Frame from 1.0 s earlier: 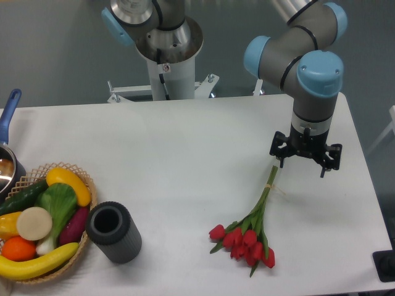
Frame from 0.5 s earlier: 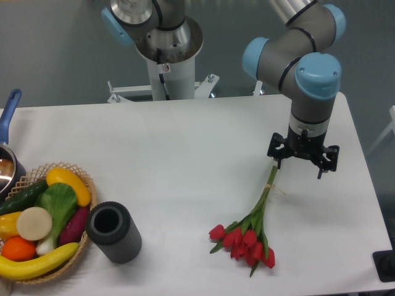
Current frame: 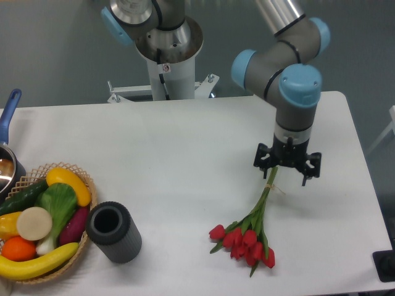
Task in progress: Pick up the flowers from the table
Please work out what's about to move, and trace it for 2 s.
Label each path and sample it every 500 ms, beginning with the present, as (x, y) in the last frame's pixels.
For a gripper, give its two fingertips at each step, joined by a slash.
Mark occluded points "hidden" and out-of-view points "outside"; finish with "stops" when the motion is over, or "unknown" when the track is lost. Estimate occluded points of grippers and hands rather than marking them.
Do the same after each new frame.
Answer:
red tulip bouquet: (249, 229) (249, 229) (249, 229) (257, 228) (279, 228)
gripper: (303, 182)/(267, 176) (277, 199)/(246, 190) (271, 208)/(242, 198) (263, 203)/(263, 203) (280, 198)/(280, 198)

